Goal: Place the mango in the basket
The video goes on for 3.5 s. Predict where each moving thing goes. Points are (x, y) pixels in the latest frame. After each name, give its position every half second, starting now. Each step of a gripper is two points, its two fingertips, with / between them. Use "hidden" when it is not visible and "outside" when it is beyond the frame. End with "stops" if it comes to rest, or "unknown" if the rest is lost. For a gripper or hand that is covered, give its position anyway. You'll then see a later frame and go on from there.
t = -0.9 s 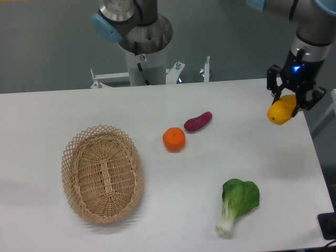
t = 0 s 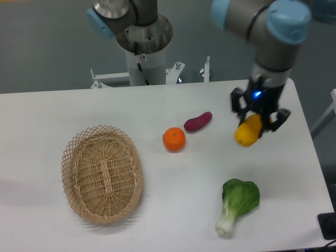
yellow mango: (249, 130) (199, 150) (148, 171) (108, 186) (104, 185) (101, 187) stops
gripper: (260, 133)/(243, 125) (208, 166)/(190, 160) (143, 179)/(127, 173) (110, 194)/(95, 187) (108, 190)/(95, 183) (113, 193)/(89, 181) (140, 198)/(111, 189) (217, 170)/(185, 162)

